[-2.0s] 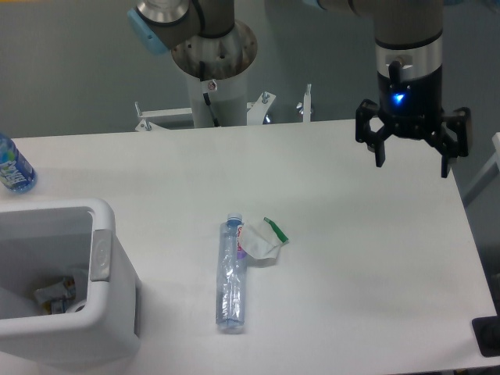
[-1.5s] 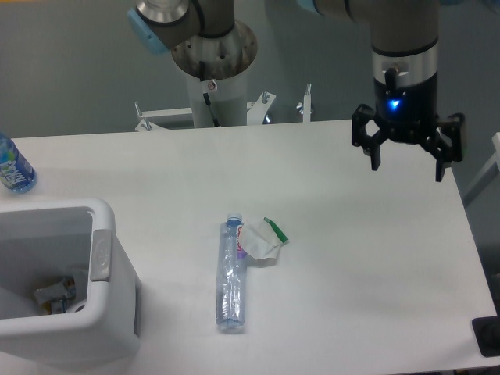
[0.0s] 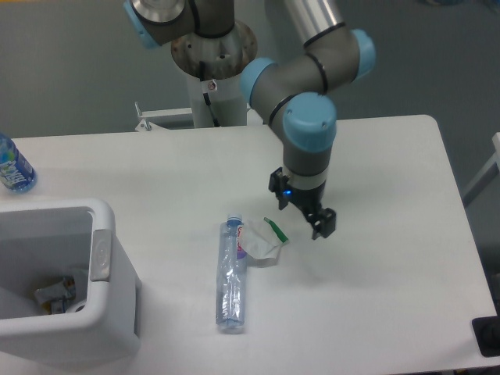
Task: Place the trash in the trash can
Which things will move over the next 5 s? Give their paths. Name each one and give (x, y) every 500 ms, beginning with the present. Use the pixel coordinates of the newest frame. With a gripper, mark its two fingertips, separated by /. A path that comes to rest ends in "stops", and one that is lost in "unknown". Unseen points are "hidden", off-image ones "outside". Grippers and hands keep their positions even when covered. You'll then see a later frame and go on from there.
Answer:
white and green crumpled wrapper: (263, 241) (263, 241) (263, 242) (263, 243) (272, 246) (307, 255) (297, 266) (176, 244) (53, 235) (66, 296) (64, 298)
gripper: (320, 235)/(289, 207) (293, 241)/(266, 212) (277, 243)/(251, 214) (268, 239)/(249, 218) (265, 234)/(265, 234) (315, 242)/(315, 242) (303, 255)/(303, 255) (178, 223)/(178, 223) (42, 204)/(42, 204) (34, 227)/outside (134, 245)/(62, 227)

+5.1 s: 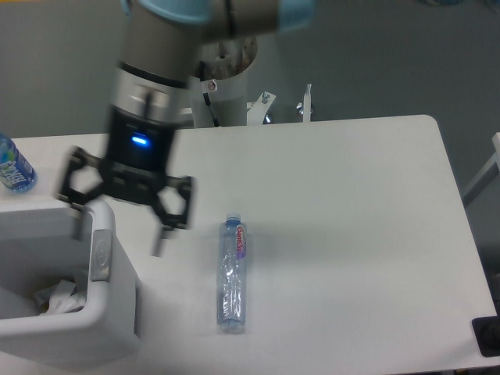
clear crushed plastic bottle: (231, 274) (231, 274) (231, 274) (231, 274) (232, 274) (234, 275) (236, 275) (242, 273) (256, 282) (260, 291) (248, 296)
gripper: (154, 249)/(82, 234) (267, 291)/(208, 293) (282, 307)/(232, 306) (261, 307)/(216, 300) (250, 311)/(207, 303) (246, 310)/(208, 303) (240, 309)/(216, 304) (247, 306)/(222, 302) (266, 314)/(238, 309) (265, 321)/(235, 315) (269, 333)/(230, 328)

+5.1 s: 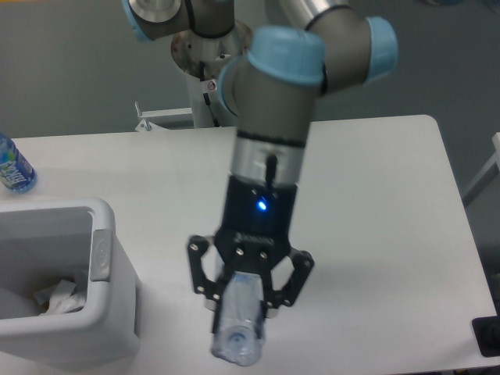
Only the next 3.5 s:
clear crushed plastic bottle: (246, 297) (151, 262) (34, 247) (33, 259) (62, 266) stops
gripper: (266, 333)/(226, 328) (165, 287)/(116, 277) outside outside (20, 316)/outside (231, 307)/(154, 301) (363, 231)/(294, 232) (393, 165)/(338, 155)

